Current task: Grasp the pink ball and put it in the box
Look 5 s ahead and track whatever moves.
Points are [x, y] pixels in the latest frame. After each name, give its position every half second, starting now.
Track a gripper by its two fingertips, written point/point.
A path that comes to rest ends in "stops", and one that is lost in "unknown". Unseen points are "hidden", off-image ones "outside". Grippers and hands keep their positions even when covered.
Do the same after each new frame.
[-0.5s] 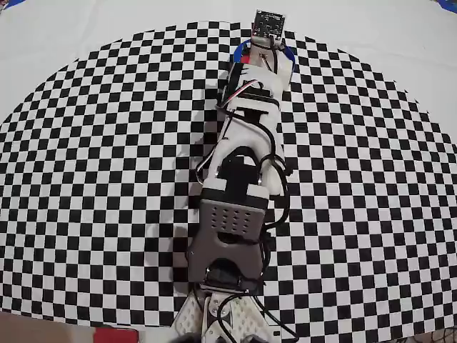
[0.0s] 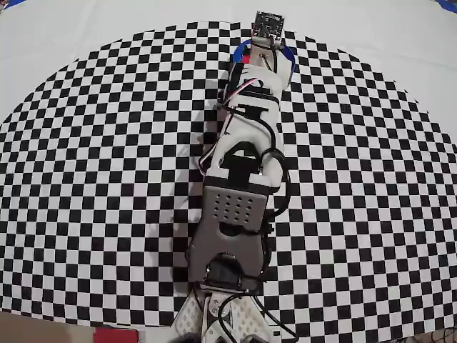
gripper: [282, 26]/[269, 24] [282, 26]/[269, 24] [282, 27]/[269, 25] [282, 24]/[270, 23] [282, 25]/[270, 23] [282, 25]/[270, 23] [282, 25]/[267, 23] [286, 24]/[257, 20] [288, 23]/[266, 20] [276, 16]/[276, 16] [262, 28]/[262, 28]

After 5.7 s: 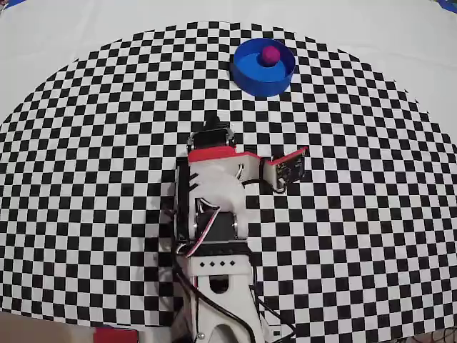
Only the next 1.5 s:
gripper: [218, 99]/[218, 99] [217, 137]/[217, 136] [219, 153]/[219, 153] [219, 153]/[219, 153]

